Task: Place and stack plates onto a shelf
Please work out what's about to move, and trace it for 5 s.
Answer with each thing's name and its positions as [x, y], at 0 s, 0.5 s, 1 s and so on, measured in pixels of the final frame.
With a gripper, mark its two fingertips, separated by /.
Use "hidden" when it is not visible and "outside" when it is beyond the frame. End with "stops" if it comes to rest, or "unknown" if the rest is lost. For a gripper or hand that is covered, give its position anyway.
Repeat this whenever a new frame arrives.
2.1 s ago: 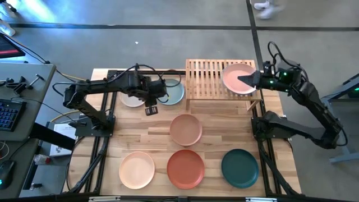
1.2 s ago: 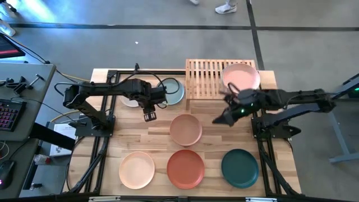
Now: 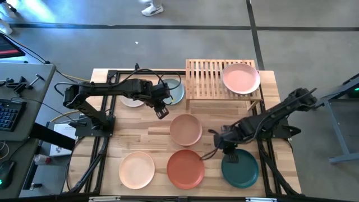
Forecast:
dark teal plate: [240, 168] [240, 168] [240, 168] [240, 168] [236, 172] [234, 170] [229, 161] [227, 153] [224, 141] [221, 113] [228, 92]
robot's right gripper: [223, 152]/[222, 148] [227, 156]/[225, 153] [226, 155]/[225, 152] [227, 155]/[225, 152] [227, 154]/[227, 154] [232, 151]/[232, 151] [234, 144]/[234, 144] [237, 140]/[237, 140] [239, 131]/[239, 131] [236, 112]/[236, 112] [253, 88]/[253, 88]

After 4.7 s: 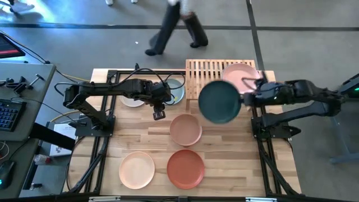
dark teal plate: [219, 102] [234, 86] [248, 69] [247, 58] [244, 61] [242, 70] [239, 77] [237, 79] stops
robot's left gripper: [163, 102]/[164, 106] [163, 102]/[164, 107] [164, 102]/[164, 106] [164, 101]/[164, 105] [162, 94]/[163, 98] [161, 91]/[163, 95] [161, 91]/[163, 95] [162, 91]/[164, 95] [163, 94]/[164, 98] [164, 104]/[165, 107] [165, 115]/[167, 119]
robot's right gripper: [239, 100]/[239, 100] [260, 81]/[260, 81] [269, 74]/[269, 74] [268, 57]/[268, 57] [266, 59]/[266, 59] [263, 65]/[263, 65] [258, 76]/[258, 76] [255, 78]/[258, 78] [245, 74]/[249, 75] [232, 88]/[235, 88] [227, 97]/[231, 97]

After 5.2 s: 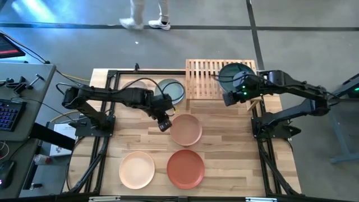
terracotta red plate: [186, 169] [186, 169] [186, 169] [186, 169] [186, 169] [186, 169] [185, 168] [184, 160] [180, 142] [176, 120] [168, 115]
robot's left gripper: [166, 118]/[168, 122] [171, 129]/[174, 132] [177, 142]/[179, 145] [175, 146]/[178, 149] [175, 151]/[178, 154] [175, 153]/[177, 156] [176, 153]/[176, 154] [173, 146]/[173, 146] [169, 126]/[169, 126] [164, 105]/[164, 105] [154, 97]/[154, 97]
robot's right gripper: [225, 100]/[228, 99] [221, 105]/[224, 103] [221, 105]/[224, 103] [221, 105]/[224, 102] [221, 105]/[224, 102] [222, 105]/[225, 102] [222, 105]/[225, 102] [222, 105]/[225, 102] [217, 103]/[220, 100] [200, 91]/[202, 88] [196, 77]/[197, 74]

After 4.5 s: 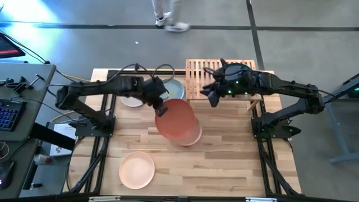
terracotta red plate: [176, 120] [168, 115] [160, 110] [159, 107] [163, 106] [168, 103] [171, 102] [171, 103] [173, 103] [180, 104] [195, 93]
robot's left gripper: [164, 105]/[164, 105] [154, 97]/[154, 97] [147, 92]/[147, 92] [148, 92]/[148, 92] [152, 90]/[152, 90] [157, 88]/[157, 88] [159, 86]/[159, 86] [159, 86]/[160, 87] [159, 86]/[161, 88] [160, 90]/[161, 93] [157, 84]/[159, 87]
robot's right gripper: [200, 91]/[202, 88] [196, 77]/[197, 74] [187, 75]/[190, 72] [179, 90]/[182, 87] [180, 93]/[184, 90] [182, 94]/[186, 91] [184, 93]/[187, 91] [186, 92]/[186, 92] [187, 93]/[187, 93] [192, 92]/[192, 92] [208, 85]/[208, 85]

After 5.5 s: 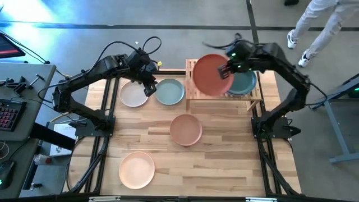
terracotta red plate: [213, 75] [234, 70] [239, 72] [239, 73] [237, 75] stops
robot's left gripper: [155, 79]/[157, 82] [152, 74]/[154, 77] stops
robot's right gripper: [229, 66]/[229, 66] [252, 68]/[252, 68] [256, 78]/[256, 78] [254, 80]/[254, 80] [254, 81]/[254, 81] stops

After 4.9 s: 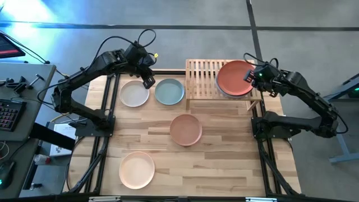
robot's right gripper: [252, 83]/[252, 83] [253, 82]/[253, 82] [252, 81]/[254, 82] [251, 78]/[255, 80] [252, 80]/[256, 82] [249, 81]/[253, 82] [237, 76]/[240, 76] [219, 94]/[221, 93] [216, 103]/[219, 101] [218, 101]/[221, 99] [221, 95]/[225, 94]

